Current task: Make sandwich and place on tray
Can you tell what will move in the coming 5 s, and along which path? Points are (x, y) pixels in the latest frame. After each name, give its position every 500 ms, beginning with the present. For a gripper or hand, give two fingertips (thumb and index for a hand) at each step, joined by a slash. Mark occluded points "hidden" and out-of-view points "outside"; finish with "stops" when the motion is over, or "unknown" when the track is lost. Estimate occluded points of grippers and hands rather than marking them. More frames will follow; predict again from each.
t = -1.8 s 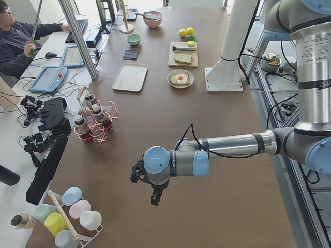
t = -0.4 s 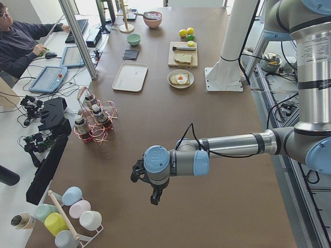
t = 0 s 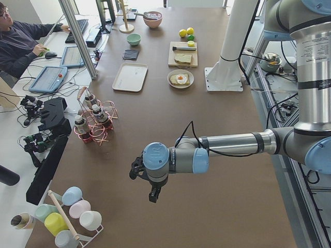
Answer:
hand on the left: (44, 46)/(47, 49) (43, 46)/(46, 48) (44, 45)/(47, 48) (45, 44)/(48, 48) (46, 45)/(49, 48) (47, 46)/(50, 48) (47, 46)/(50, 48) (45, 43)/(48, 46) (44, 40)/(46, 43) (42, 36)/(43, 39) (42, 36)/(43, 39)
hand on the right: (67, 30)/(71, 28) (67, 30)/(71, 28) (61, 31)/(64, 30) (49, 35)/(52, 35) (47, 37)/(50, 39) (44, 40)/(47, 44) (43, 41)/(47, 45) stops
robot's left gripper: (155, 196)/(162, 177) (151, 180)/(159, 162) (138, 163)/(148, 146) (132, 143)/(142, 128) (139, 126)/(144, 111) (144, 114)/(147, 101) (145, 108)/(149, 95) (145, 107)/(148, 94) stops
robot's right gripper: (165, 10)/(165, 5) (164, 9)/(164, 5) (160, 9)/(159, 5) (157, 19)/(155, 16) (161, 35)/(160, 32) (173, 46)/(173, 44) (182, 53)/(183, 50) (185, 56)/(186, 53) (187, 57)/(187, 54) (188, 57)/(189, 55) (189, 58)/(190, 56)

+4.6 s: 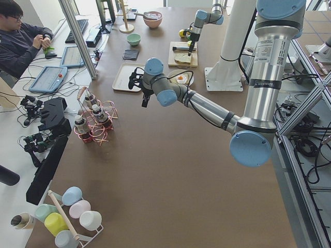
plain bread slice: (183, 59) (183, 59) (183, 59) (182, 59) (180, 58) (179, 58) (178, 65) (178, 71) (178, 74) stops
robot's right gripper: (189, 57)/(190, 55) (190, 58)/(190, 56) (190, 58)/(191, 56) (190, 58)/(190, 58) (188, 55)/(188, 55) (185, 54)/(185, 54) (183, 62)/(183, 62) (184, 67)/(184, 67) (185, 69)/(185, 69) stops

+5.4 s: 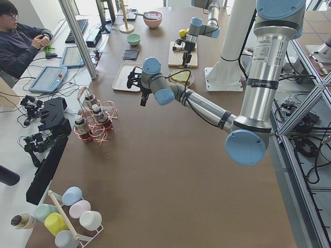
plain bread slice: (179, 76) (179, 76) (179, 76) (179, 76) (179, 76) (179, 76) (179, 76) (179, 76) (177, 74) (175, 73) (169, 71)
round white plate: (180, 79) (180, 79) (180, 79) (180, 79) (180, 79) (180, 79) (180, 79) (180, 79) (178, 77) (176, 75) (170, 73)
bread slice with fried egg: (180, 79) (180, 79) (180, 79) (180, 79) (180, 79) (180, 79) (180, 79) (180, 79) (178, 77) (176, 76) (169, 74)
robot's left gripper: (143, 105)/(147, 92) (144, 103)/(148, 90) (150, 99)/(152, 87) (159, 93)/(160, 81) (169, 91)/(170, 80) (179, 92)/(180, 82) (180, 93)/(181, 88) (180, 91)/(180, 87) (180, 90)/(180, 88) (178, 86)/(178, 86) (168, 81)/(168, 80)
robot's right gripper: (185, 69)/(183, 68) (170, 59)/(169, 55) (156, 40)/(155, 35) (154, 18)/(151, 12) (160, 6)/(157, 1) (162, 3)/outside stops

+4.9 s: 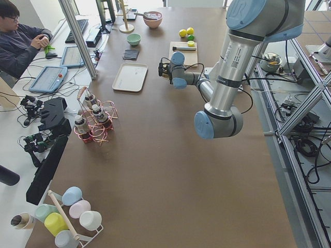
plain bread slice: (171, 71) (155, 69) (138, 68) (131, 68) (130, 68) stops
round white plate: (172, 73) (156, 72) (139, 70) (132, 70) (130, 71) (130, 72) stops
bread slice with fried egg: (172, 74) (155, 73) (139, 71) (132, 71) (130, 72) (130, 73) stops
robot's left gripper: (170, 82)/(170, 81) (155, 77)/(155, 76) (137, 78)/(137, 77) (129, 80)/(129, 80) (130, 80)/(130, 80) (130, 80)/(130, 77) (132, 84)/(133, 73) (148, 82)/(148, 70) (151, 102)/(153, 89) (149, 153)/(155, 138) (150, 174)/(157, 156)

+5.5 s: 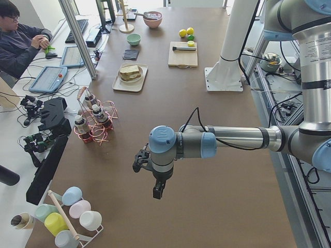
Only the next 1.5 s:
robot's left gripper: (160, 196)/(166, 177) (161, 200)/(167, 181) (164, 204)/(169, 184) (167, 210)/(172, 189)

